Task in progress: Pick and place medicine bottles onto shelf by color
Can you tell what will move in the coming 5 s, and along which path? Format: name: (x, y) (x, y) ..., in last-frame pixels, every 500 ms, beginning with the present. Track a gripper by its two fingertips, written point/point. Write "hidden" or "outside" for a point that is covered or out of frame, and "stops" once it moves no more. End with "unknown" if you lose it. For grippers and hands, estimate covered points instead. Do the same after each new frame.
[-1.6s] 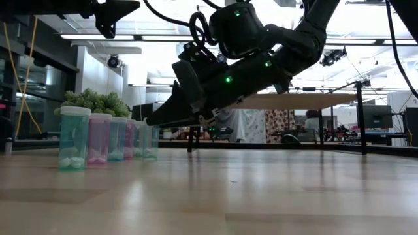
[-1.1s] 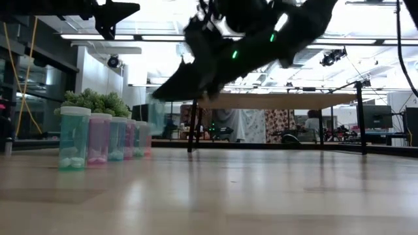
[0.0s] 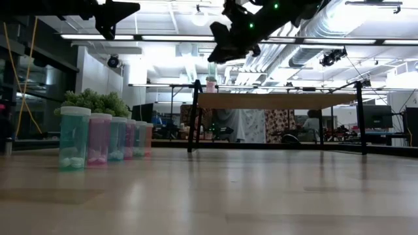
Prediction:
green medicine bottle: (212, 70) (211, 76) (210, 83) (210, 84) (210, 84) (210, 84) (210, 84) (210, 84) hidden hidden hidden
robot's right gripper: (209, 59)/(214, 60) (206, 74)/(211, 75) (208, 74)/(213, 75) (207, 74)/(211, 76) (206, 74)/(211, 75) (208, 67)/(219, 69) (233, 71)/(240, 74) (211, 104)/(218, 113) (151, 111)/(163, 115) (149, 105)/(162, 110) (140, 109)/(154, 114)

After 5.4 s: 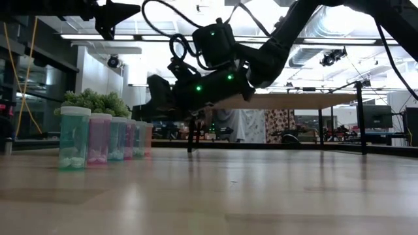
orange-pink medicine bottle: (146, 140) (148, 140) (150, 140) (152, 147) (153, 149) (154, 149) (155, 149) (155, 149) (152, 149) (155, 149) (160, 149)
robot's right gripper: (139, 114)/(152, 118) (141, 120)/(150, 122) (141, 121)/(151, 123) (142, 124)/(153, 126) (153, 123)/(163, 123) (163, 142)/(169, 137) (169, 135)/(168, 128) (164, 131)/(161, 124) (157, 139)/(153, 132) (152, 133)/(152, 133) (151, 140)/(151, 140)

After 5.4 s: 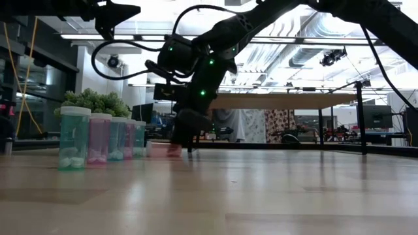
orange-pink medicine bottle: (164, 149) (164, 149) (164, 149) (164, 149) (164, 149) (164, 149) (164, 149) (187, 144) (210, 139) (208, 55) (200, 15)
robot's left gripper: (141, 9)/outside (141, 11)/outside (141, 12)/outside (140, 12)/outside (141, 8)/outside (141, 9)/outside (141, 9)/outside (141, 9)/outside (141, 12)/outside (145, 3)/outside (174, 16)/(174, 3)
robot's right gripper: (171, 154)/(171, 154) (191, 154)/(191, 154) (209, 150)/(209, 150) (226, 140)/(226, 140) (181, 104)/(181, 104) (167, 141)/(167, 137) (173, 155)/(173, 150) (169, 154)/(169, 153) (208, 154)/(206, 153) (209, 63)/(210, 66) (197, 13)/(199, 17)

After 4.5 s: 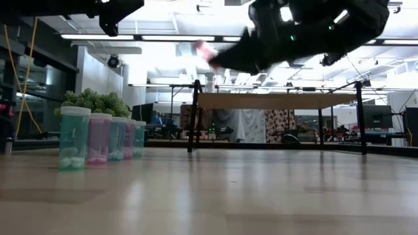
orange-pink medicine bottle: (208, 55) (200, 15) (198, 7) (198, 7) (198, 7) (198, 7) (198, 7) (198, 8) stops
robot's left gripper: (145, 3)/outside (174, 16)/(174, 3) (197, 10)/outside (199, 3)/outside (199, 1)/outside (199, 1)/outside (199, 2)/outside outside (183, 2)/outside outside outside
robot's right gripper: (209, 63)/(210, 66) (197, 13)/(199, 17) stops

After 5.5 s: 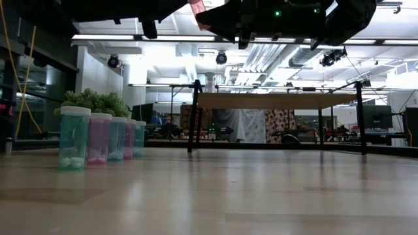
orange-pink medicine bottle: (199, 12) (199, 6) stops
robot's left gripper: (194, 2)/(194, 2) outside (184, 5)/outside (198, 7)/outside (207, 2)/outside outside outside (207, 2)/outside (201, 5)/outside (199, 3)/outside (199, 4)/outside
robot's right gripper: (197, 15)/(198, 19) (197, 10)/(199, 14) stops

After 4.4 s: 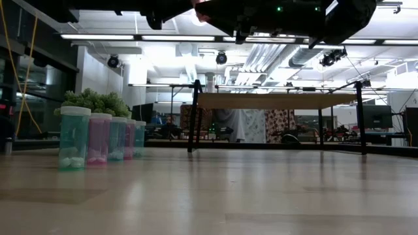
orange-pink medicine bottle: (199, 3) (199, 3) (199, 3) (199, 3) (200, 8) (198, 13) (196, 19) (194, 26) stops
robot's left gripper: (199, 3)/outside (199, 4)/outside (200, 2)/outside (200, 2)/outside (198, 7)/(201, 4) (194, 17)/(195, 14) (196, 27)/(196, 22) stops
robot's right gripper: (197, 8)/(198, 12) (197, 7)/(198, 11) (197, 7)/(198, 11) (197, 7)/(198, 11) (196, 7)/(199, 18) (204, 24)/(207, 33) (207, 15)/(206, 29) (197, 31)/(197, 45) (188, 22)/(188, 38) (188, 30)/(188, 35) (188, 30)/(188, 36)

